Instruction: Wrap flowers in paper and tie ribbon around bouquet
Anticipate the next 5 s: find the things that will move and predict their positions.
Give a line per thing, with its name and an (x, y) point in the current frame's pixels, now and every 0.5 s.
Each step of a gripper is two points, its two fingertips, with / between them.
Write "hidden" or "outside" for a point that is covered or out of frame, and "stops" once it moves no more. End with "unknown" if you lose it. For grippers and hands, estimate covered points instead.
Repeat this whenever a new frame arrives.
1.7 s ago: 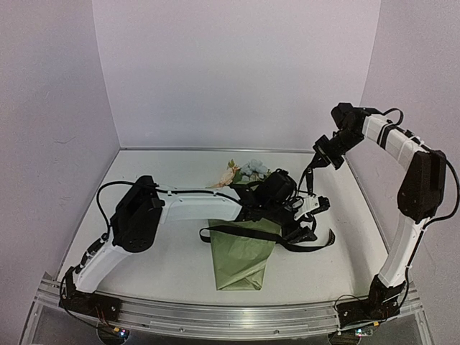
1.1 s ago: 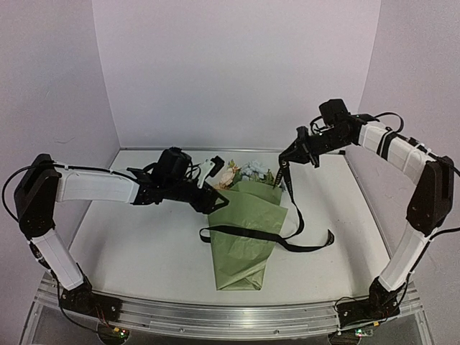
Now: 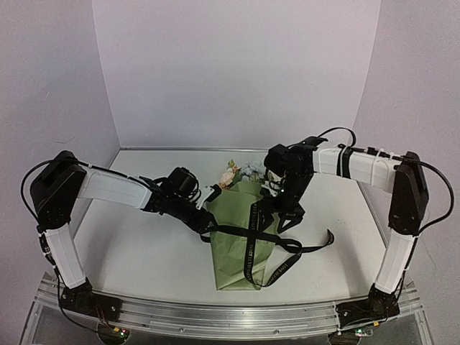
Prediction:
robot's left gripper: (208, 223)/(217, 229) (211, 225)/(218, 230) (213, 226)/(219, 231) (212, 227)/(219, 232) (209, 225)/(217, 230) (209, 227)/(216, 231) (213, 229)/(215, 231) (214, 230)/(215, 231) (219, 226)/(219, 226) (223, 218)/(223, 218) (222, 218)/(222, 218)
robot's right gripper: (261, 231)/(279, 231) (255, 227)/(273, 225) (251, 220)/(268, 219) (246, 214)/(263, 213) (238, 214)/(254, 212) (250, 220)/(252, 220) (245, 212)/(247, 212) (247, 212)/(248, 212) (261, 177)/(262, 177) (230, 209)/(230, 209) (228, 224)/(228, 224)

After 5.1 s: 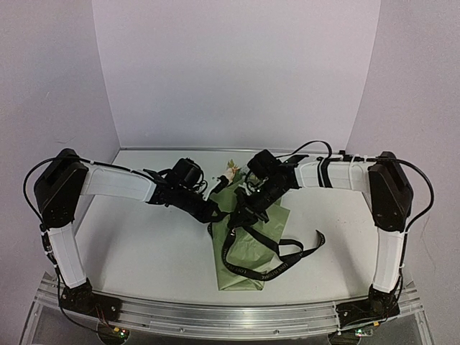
robot's left gripper: (222, 218)/(222, 218) (223, 216)/(223, 216) (224, 222)/(225, 222) (225, 227)/(225, 227) (227, 233)/(228, 233) (220, 247)/(223, 251) (211, 225)/(222, 236) (225, 218)/(242, 227) (223, 222)/(233, 226) (230, 222)/(231, 222) (216, 199)/(220, 200)
robot's right gripper: (229, 227)/(229, 227) (230, 234)/(230, 234) (237, 228)/(238, 228) (241, 231)/(251, 232) (250, 225)/(262, 225) (258, 232)/(271, 232) (275, 236)/(292, 232) (299, 242)/(319, 237) (307, 246)/(328, 242) (309, 245)/(329, 244) (308, 246)/(329, 247)

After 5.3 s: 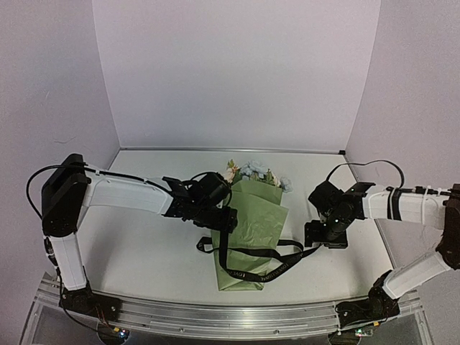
black printed ribbon: (256, 254) (256, 255) (256, 255) (256, 252) (256, 251) (257, 248) (257, 242) (248, 236) (239, 230) (234, 231) (232, 232)
robot's left gripper: (216, 221)/(235, 224) (214, 234)/(229, 236) (221, 234)/(224, 235) (220, 218)/(220, 218) (218, 213)/(218, 213) (242, 208)/(242, 208) (245, 170)/(245, 170) (197, 168)/(197, 168) (136, 203)/(136, 203) (109, 217)/(109, 217) (119, 222)/(124, 219)
robot's right gripper: (306, 244)/(329, 245) (307, 243)/(330, 245) (308, 243)/(331, 245) (311, 243)/(334, 246) (308, 243)/(325, 246) (320, 241)/(320, 241) (323, 232)/(323, 232) (326, 211)/(326, 211) (330, 205)/(330, 205) (345, 228)/(345, 228) (337, 233)/(342, 235)

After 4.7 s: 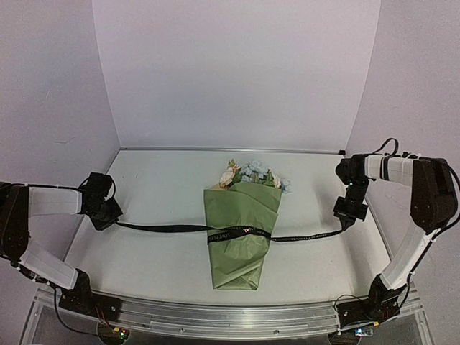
green paper-wrapped flower bouquet: (242, 223) (242, 223) (242, 223) (242, 223) (242, 223) (242, 223) (242, 223) (242, 222) (250, 215) (247, 215) (245, 215)
black printed ribbon: (233, 232) (231, 233) (230, 233) (229, 234) (229, 234) (229, 234) (229, 233) (227, 231) (224, 229) (221, 230) (218, 231)
robot's left gripper: (114, 219)/(114, 219) (115, 221)/(127, 213) (151, 185)/(168, 185) (184, 196)/(196, 205) (201, 214)/(207, 227) (202, 225)/(206, 238) (205, 227)/(205, 228) (203, 229)/(203, 229) (180, 225)/(180, 225) (151, 223)/(151, 223) (142, 223)/(142, 223)
robot's right gripper: (344, 229)/(344, 229) (333, 232)/(345, 236) (306, 232)/(323, 230) (280, 256)/(290, 241) (271, 252)/(277, 243) (274, 247)/(275, 245) (275, 243)/(275, 243) (280, 230)/(280, 230) (311, 242)/(311, 242) (322, 247)/(322, 247) (322, 246)/(322, 246)

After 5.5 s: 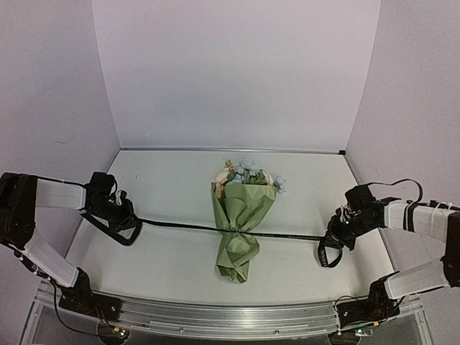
black printed ribbon: (217, 231) (218, 231) (227, 231) (236, 230) (242, 231) (243, 231) (242, 229) (246, 234) (250, 238) (254, 242) (255, 243)
robot's left gripper: (138, 223)/(138, 223) (137, 222)/(137, 222) (162, 202)/(162, 202) (182, 196)/(182, 196) (187, 193)/(187, 193) (183, 187)/(183, 187) (182, 185)/(182, 185) (184, 191)/(184, 191) (218, 218)/(218, 218) (247, 230)/(247, 230) (253, 242)/(253, 242)
robot's right gripper: (323, 243)/(323, 243) (324, 243)/(324, 243) (327, 250)/(328, 250) (315, 247)/(329, 247) (242, 214)/(256, 212) (198, 223)/(212, 211) (198, 215)/(206, 207) (216, 211)/(216, 211) (254, 234)/(254, 234) (273, 244)/(276, 242) (292, 249)/(307, 240)

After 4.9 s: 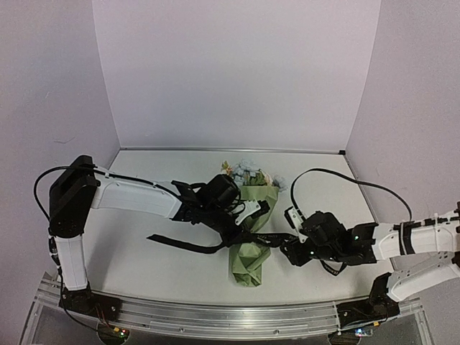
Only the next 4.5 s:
black printed ribbon: (255, 243) (255, 244) (254, 244) (254, 244) (250, 243) (242, 243) (239, 243) stops
robot's left gripper: (252, 240)/(252, 240) (254, 243)/(254, 243) (253, 237)/(257, 244) (252, 223)/(260, 238) (245, 215)/(253, 230) (248, 213)/(254, 229) (256, 215)/(261, 232) (264, 217)/(266, 225) (249, 229)/(249, 229) (239, 225)/(239, 225)
robot's right gripper: (281, 247)/(294, 240) (322, 249)/(341, 242) (324, 270)/(340, 265) (329, 271)/(332, 270) (317, 244)/(317, 244) (282, 221)/(282, 221) (267, 224)/(268, 224) (263, 224)/(263, 224) (279, 242)/(292, 243) (279, 258)/(291, 257)

